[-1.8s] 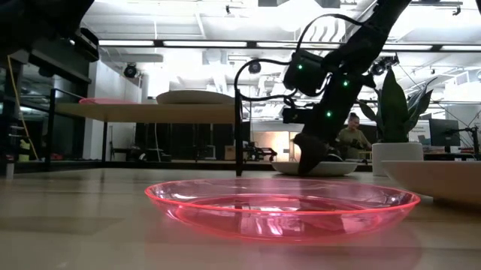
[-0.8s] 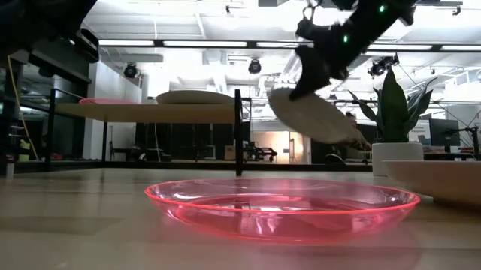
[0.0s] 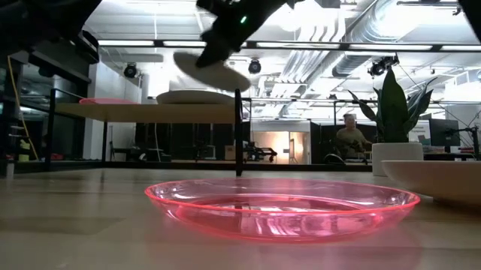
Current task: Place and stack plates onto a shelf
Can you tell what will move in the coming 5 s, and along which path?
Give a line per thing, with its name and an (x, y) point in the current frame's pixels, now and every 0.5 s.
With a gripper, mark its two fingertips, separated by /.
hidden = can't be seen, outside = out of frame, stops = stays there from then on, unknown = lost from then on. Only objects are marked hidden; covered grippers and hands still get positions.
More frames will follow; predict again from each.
white plate: (212, 72) (200, 82) (196, 86) (196, 89) (197, 92) stops
robot's right gripper: (198, 66)/(198, 66) (192, 86)/(192, 86) (185, 85)/(185, 85) (189, 87)/(190, 85) (200, 72)/(203, 67) (244, 67)/(243, 70) (362, 104)/(357, 112) (451, 143)/(445, 154) (455, 158)/(449, 167) (424, 135)/(417, 144) (447, 169)/(442, 173)

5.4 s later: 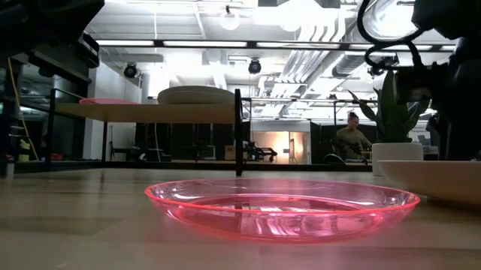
beige plate: (451, 181) (436, 179) (413, 121) (293, 48) (206, 28) (201, 57) (197, 83) (197, 90) stops
translucent pink plate: (282, 208) (268, 209) (234, 209) (222, 209) stops
robot's left gripper: (103, 2)/(103, 2) (103, 2)/(103, 2) (102, 0)/(102, 0) outside outside outside outside outside (106, 5)/(106, 5) (107, 7)/(107, 7) (108, 13)/(108, 13)
robot's right gripper: (451, 173)/(445, 176) (459, 186)/(455, 189) (398, 149)/(398, 149) (270, 33)/(270, 33) (233, 65)/(233, 65) (224, 78)/(224, 78) (225, 80)/(225, 80) (225, 70)/(232, 74) (264, 89)/(269, 90) (298, 114)/(302, 127) (314, 134)/(322, 152)

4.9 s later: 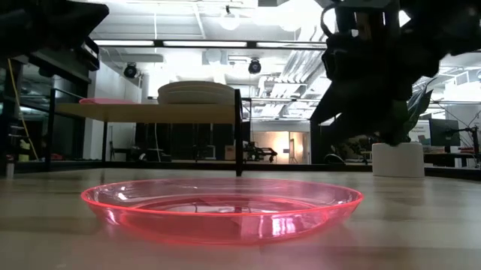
translucent pink plate: (222, 209) (222, 209) (183, 163) (144, 116) (111, 68) (119, 29) (163, 52) (144, 86) (135, 91) (125, 96) (111, 101)
robot's left gripper: (108, 11)/(108, 11) (108, 15)/(108, 15) (108, 16)/(108, 16) (109, 17)/(109, 17) outside outside outside outside outside outside outside
robot's right gripper: (312, 122)/(319, 139) (301, 165)/(308, 186) (284, 194)/(291, 206) (257, 200)/(257, 201) (185, 95)/(185, 95) (163, 40)/(163, 40) (185, 58)/(185, 58) (172, 80)/(172, 80) (159, 82)/(159, 82) (155, 78)/(158, 83) (150, 68)/(155, 77)

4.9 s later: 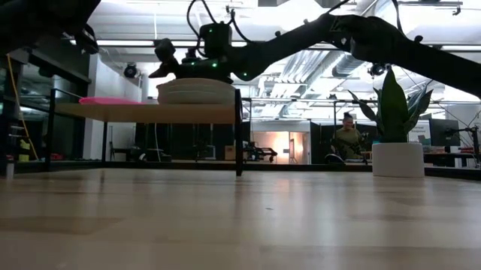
translucent pink plate: hidden hidden hidden hidden hidden hidden (434, 198) (386, 194) stops
robot's right gripper: (151, 75)/(156, 84) (185, 56)/(191, 61) (266, 60)/(271, 60) (442, 87)/(445, 99) outside outside (370, 201)/(370, 201) (314, 175)/(314, 175) (328, 170)/(328, 170) (329, 166)/(329, 166) (317, 125)/(317, 125)

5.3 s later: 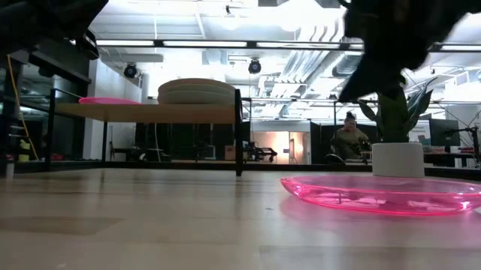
translucent pink plate: (386, 194) (386, 194) (386, 194) (386, 194) (386, 194) (290, 106) (206, 38) (171, 43) (137, 63) (123, 83) (118, 93)
robot's left gripper: outside outside outside outside (108, 1)/(108, 1) outside outside outside outside outside outside
robot's right gripper: (338, 98)/(338, 98) (356, 122)/(356, 122) (352, 132)/(356, 142) (364, 175)/(371, 190) (383, 186)/(385, 197) (330, 134)/(330, 134) (236, 38)/(236, 38) (208, 26)/(208, 26) (168, 58)/(168, 58) (160, 80)/(160, 80) (149, 71)/(155, 81)

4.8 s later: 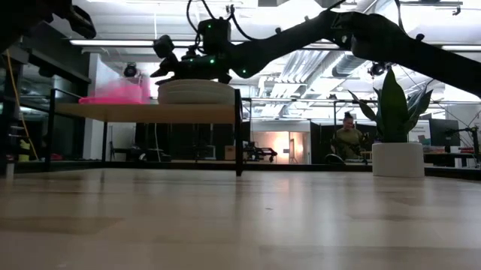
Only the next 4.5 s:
translucent pink plate: (120, 92) (115, 96) (111, 100) stops
robot's left gripper: outside outside (115, 16)/(115, 16) (113, 11)/(113, 11) (113, 11)/(113, 11) (114, 16)/(114, 16) (112, 34)/(112, 34) (113, 50)/(113, 50) (117, 53)/(117, 53) (117, 52)/(117, 52)
robot's right gripper: (153, 75)/(156, 80) (148, 57)/(155, 70) (190, 58)/(199, 62) (268, 79)/(275, 77) (293, 55)/(296, 69) (298, 40)/(298, 54) (299, 42)/(298, 57) (314, 58)/(314, 69) (351, 84)/(351, 94) (355, 98)/(355, 98)

